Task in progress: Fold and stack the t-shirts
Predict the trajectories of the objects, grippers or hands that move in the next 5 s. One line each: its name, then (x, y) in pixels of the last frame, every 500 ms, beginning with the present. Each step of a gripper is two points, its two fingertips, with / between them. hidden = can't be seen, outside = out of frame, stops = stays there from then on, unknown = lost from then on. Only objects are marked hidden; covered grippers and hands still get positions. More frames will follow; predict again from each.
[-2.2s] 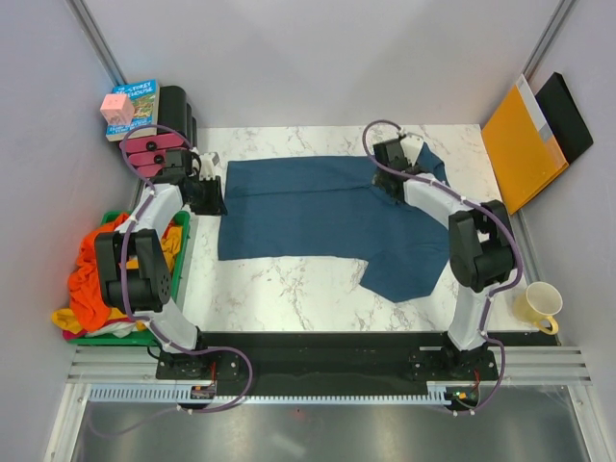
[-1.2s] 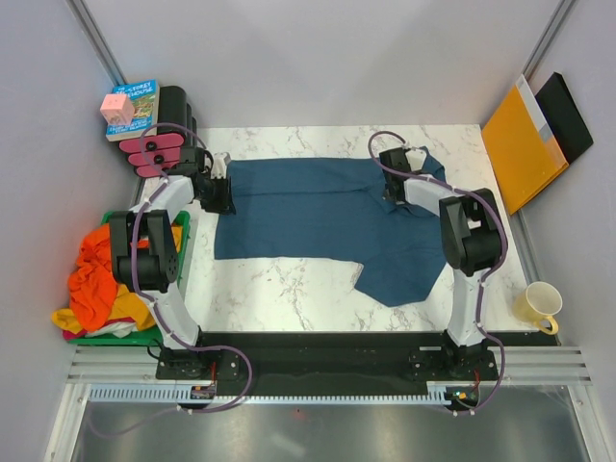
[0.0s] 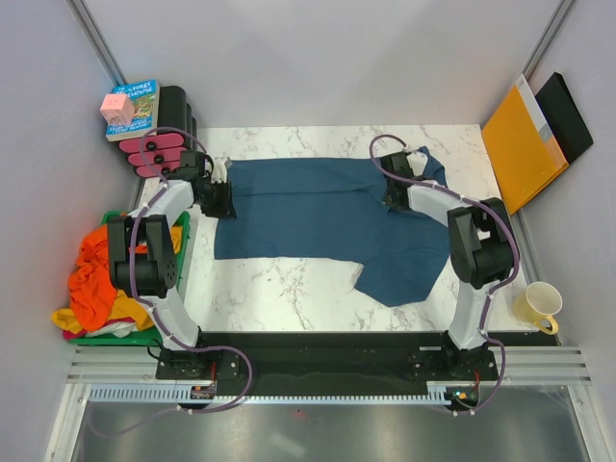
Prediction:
robot's left gripper: (231, 216)/(236, 216) (229, 217)/(235, 218) (219, 229)/(229, 230) (219, 256)/(229, 255) (213, 259)/(223, 259) (217, 258)/(217, 258) (220, 258)/(220, 258) stops
robot's right gripper: (396, 202)/(396, 202) (396, 206)/(398, 206) (405, 172)/(418, 177) (414, 214)/(427, 218) (415, 226)/(428, 230) (416, 236)/(429, 241) (408, 281)/(421, 286) (399, 299)/(414, 304) (395, 299)/(397, 300) (388, 284)/(388, 284) (361, 264)/(374, 266)

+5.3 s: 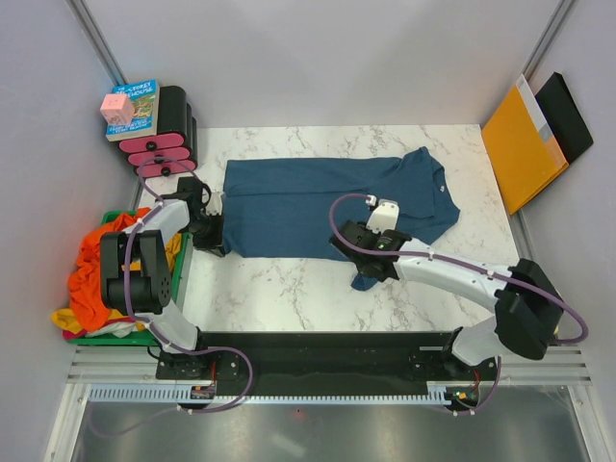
dark blue t-shirt: (340, 209) (340, 209) (340, 209) (340, 209) (340, 209) (340, 209) (341, 211) (339, 202) (338, 197) (335, 194) (333, 194)
robot's left gripper: (224, 254)/(224, 254) (224, 254)/(224, 254) (224, 254)/(224, 254) (224, 254)/(224, 254) (223, 250)/(223, 250) (219, 241)/(219, 241) (217, 241)/(217, 241) (215, 207)/(215, 207) (215, 198)/(215, 198) stops
robot's right gripper: (364, 251)/(380, 255) (379, 255)/(393, 259) (372, 250)/(384, 254) (372, 254)/(372, 254) (381, 245)/(381, 245) (404, 258)/(404, 258) (425, 246)/(425, 246) (439, 197)/(439, 197) (432, 150)/(432, 150) (414, 141)/(414, 141) (414, 146)/(414, 146)

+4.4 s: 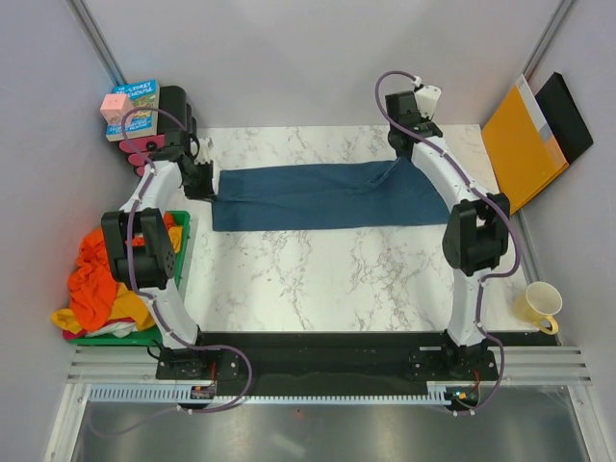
robot's left gripper: (215, 200)/(215, 200) (215, 196)/(215, 196) (208, 194)/(222, 193) (226, 184)/(232, 184) (239, 210)/(243, 210) (238, 210)/(243, 210) (255, 242)/(258, 243) (262, 223)/(267, 225) (225, 195)/(228, 195) (220, 207)/(223, 207) (218, 213)/(221, 213)
robot's right gripper: (416, 138)/(416, 138) (415, 146)/(415, 146) (395, 140)/(418, 147) (391, 166)/(391, 166) (386, 196)/(386, 196) (387, 201)/(393, 203) (381, 172)/(392, 176) (380, 171)/(396, 178) (292, 219)/(292, 219) (263, 257)/(263, 257) (259, 258)/(259, 258)

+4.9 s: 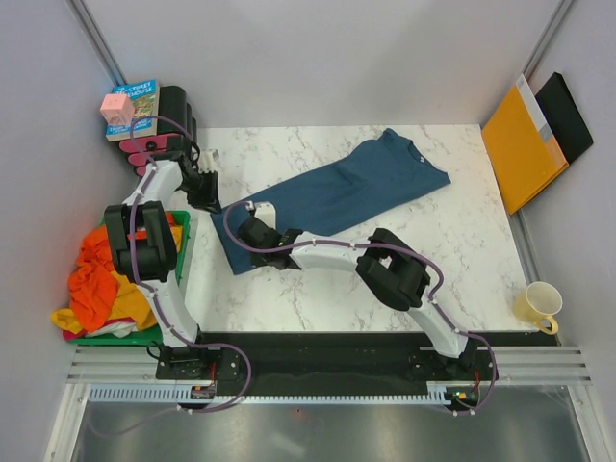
dark blue t-shirt: (332, 200) (336, 229) (340, 251) (340, 251) (340, 251) (340, 251) (340, 251) (336, 249) (328, 247) (320, 245) (317, 240)
robot's left gripper: (218, 212)/(221, 211) (217, 212)/(220, 212) (218, 217)/(221, 217) (273, 187)/(276, 189) (319, 196)/(322, 198) (314, 225)/(317, 227) (299, 245)/(302, 247) (295, 256)/(297, 258) (289, 256)/(291, 258) (283, 233)/(287, 235) (284, 238)/(286, 239)
robot's right gripper: (258, 256)/(258, 256) (297, 287)/(297, 287) (335, 351)/(345, 351) (355, 174)/(370, 182) (372, 195)/(387, 200) (392, 201)/(400, 203) (378, 171)/(383, 172) (365, 181)/(370, 182) (323, 169)/(331, 171) (333, 145)/(347, 150) (329, 234)/(329, 234)

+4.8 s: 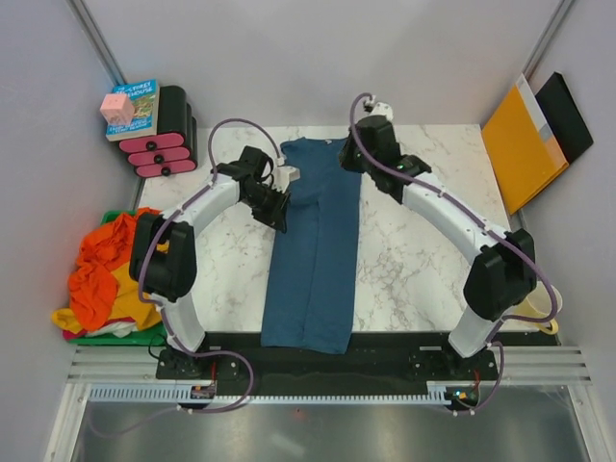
dark blue t-shirt: (316, 244) (318, 235) (320, 226) stops
robot's left gripper: (283, 230)/(286, 231) (286, 241)/(288, 242) (295, 223)/(297, 224) (279, 209)/(284, 211) (267, 258)/(270, 260) (264, 258)/(268, 260) (265, 259)/(269, 261) (234, 217)/(240, 219) (218, 239)/(226, 240) (219, 223)/(246, 231) (208, 216)/(236, 221)
robot's right gripper: (340, 157)/(342, 157) (330, 235)/(330, 235) (335, 215)/(335, 215) (321, 207)/(337, 208) (347, 284)/(363, 285) (353, 309)/(369, 312) (355, 313)/(369, 316) (324, 282)/(350, 286) (327, 243)/(357, 247) (335, 238)/(365, 242) (378, 223)/(406, 225)

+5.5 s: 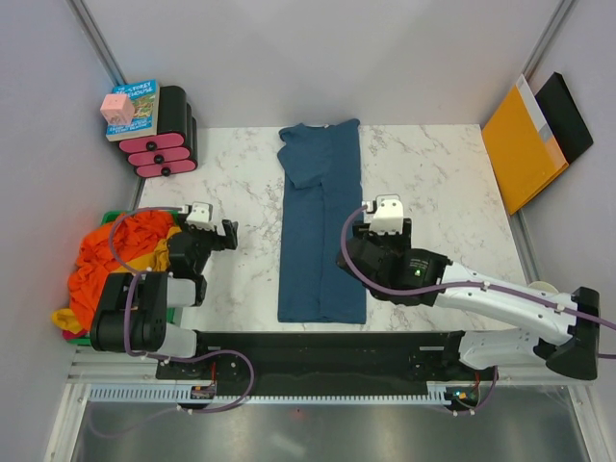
robot's left gripper: (207, 217)/(236, 221) (249, 214)/(280, 211) (258, 290)/(286, 285) (268, 316)/(283, 315) (275, 312)/(288, 310) (283, 312)/(283, 312) (279, 315)/(279, 315) (280, 315)/(280, 315) (280, 315)/(280, 315) (287, 299)/(287, 299) (291, 278)/(291, 278)
robot's right gripper: (367, 236)/(394, 235) (378, 248)/(401, 247) (365, 263)/(386, 263) (368, 271)/(389, 271) (368, 271)/(389, 272) (369, 279)/(390, 279) (360, 302)/(374, 302) (354, 315)/(366, 315) (362, 319)/(362, 319) (354, 310)/(354, 310) (365, 271)/(365, 271)

